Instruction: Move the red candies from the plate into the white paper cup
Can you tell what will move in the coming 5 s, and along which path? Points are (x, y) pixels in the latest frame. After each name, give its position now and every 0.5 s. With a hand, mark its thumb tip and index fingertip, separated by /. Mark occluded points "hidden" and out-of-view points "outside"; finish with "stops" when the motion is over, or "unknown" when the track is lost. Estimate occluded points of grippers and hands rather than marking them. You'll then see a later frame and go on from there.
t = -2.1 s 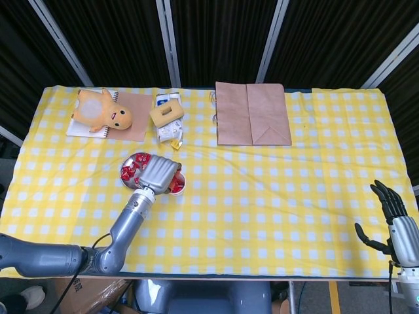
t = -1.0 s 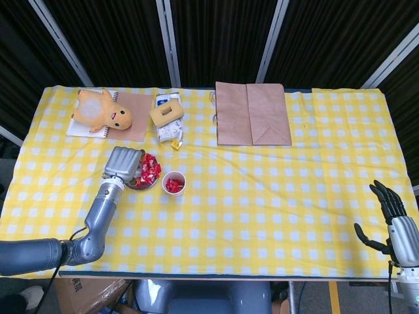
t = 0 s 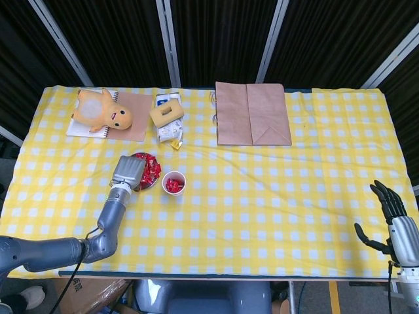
red wrapped candy: hidden hidden hidden (143, 165) (161, 171) (173, 181) (174, 184) stops
left robot hand: (139, 183)/(142, 175) (139, 183)/(142, 176) (139, 181)/(142, 176) (141, 171)/(144, 163) (159, 175)/(163, 167) (170, 182)/(174, 174) (167, 182)/(172, 168) (140, 175)/(143, 158) (122, 177)/(125, 160) (127, 178)/(130, 165) (131, 179)/(132, 167)

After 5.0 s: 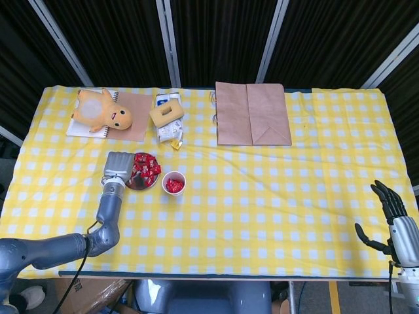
red wrapped candy: (134, 171) hidden hidden (144, 167) (172, 173) (175, 179) (172, 180) stops
left robot hand: (131, 179)/(132, 167) (136, 179)/(136, 169) (136, 179)/(137, 170) (142, 170)/(145, 161) (168, 177)/(172, 169) (172, 183)/(175, 174) (168, 184)/(173, 171) (148, 179)/(152, 161) (131, 179)/(134, 160) (128, 179)/(131, 162) (132, 179)/(135, 163)

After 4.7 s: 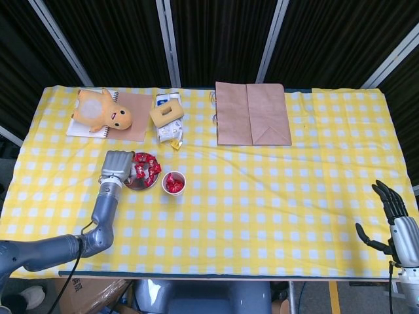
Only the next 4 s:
red wrapped candy: (139, 171) (139, 171) hidden hidden (147, 168) (171, 180) (176, 183) stops
left robot hand: (130, 179)/(133, 162) (133, 179)/(136, 164) (138, 179)/(140, 168) (138, 176)/(139, 168) (146, 172)/(149, 163) (172, 182)/(176, 172) (175, 186)/(179, 176) (173, 187)/(179, 171) (159, 184)/(168, 158)

